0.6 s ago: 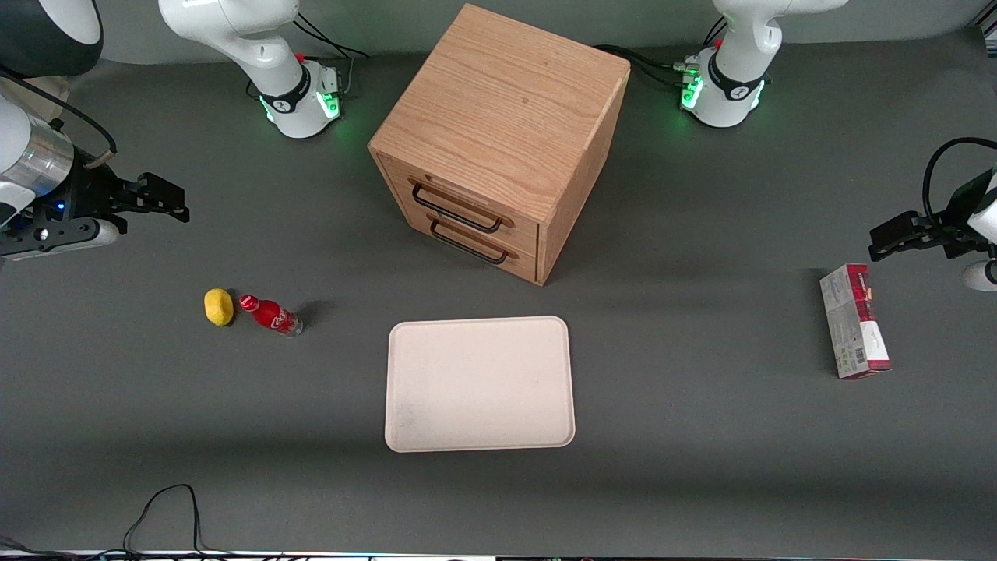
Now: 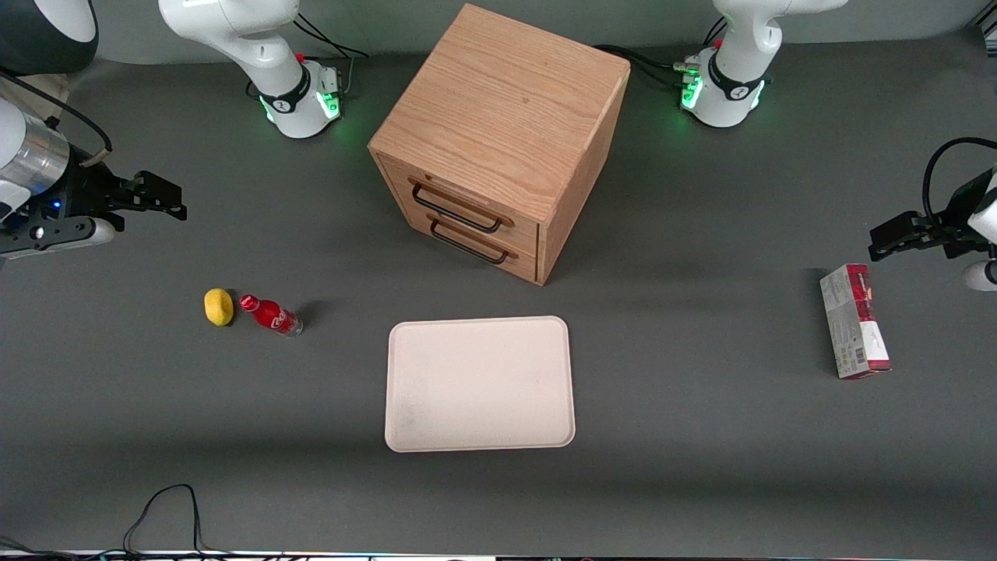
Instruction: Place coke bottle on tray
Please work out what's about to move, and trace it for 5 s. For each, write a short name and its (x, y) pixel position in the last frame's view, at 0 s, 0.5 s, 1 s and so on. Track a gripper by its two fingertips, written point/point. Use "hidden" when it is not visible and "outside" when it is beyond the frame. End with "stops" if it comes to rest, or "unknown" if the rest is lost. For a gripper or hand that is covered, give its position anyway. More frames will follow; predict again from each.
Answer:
red coke bottle: (273, 315) (273, 315) (273, 315) (273, 315) (273, 315) (273, 315) (273, 315) (273, 315) (273, 315) (271, 313) (252, 307)
gripper: (126, 226)/(184, 215) (124, 223)/(181, 213) (123, 222)/(180, 213) (120, 198)/(176, 189) (136, 206)/(190, 198) (201, 281)/(247, 274) (223, 304)/(268, 297) (226, 305)/(267, 299) (248, 307)/(262, 305) (241, 301)/(256, 299) (176, 272)/(195, 270)

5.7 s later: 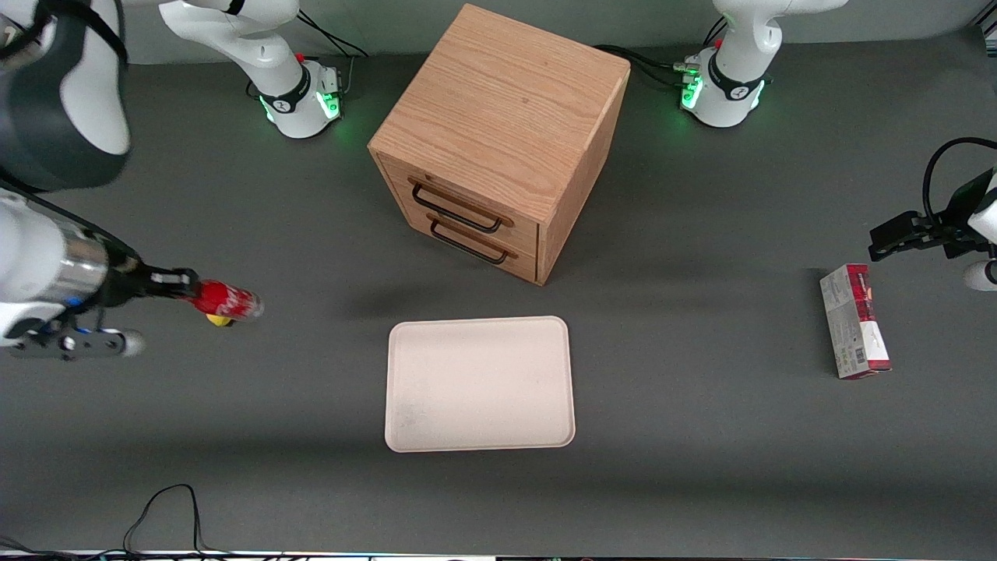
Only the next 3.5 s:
red coke bottle: (226, 299) (376, 389) (399, 412) (402, 416) stops
gripper: (182, 293)/(202, 293) (350, 381)/(365, 385) (372, 403)/(387, 408) (375, 404)/(390, 409) (359, 399)/(400, 414) (309, 366)/(359, 379) (224, 292)/(279, 289) (151, 222)/(207, 212)

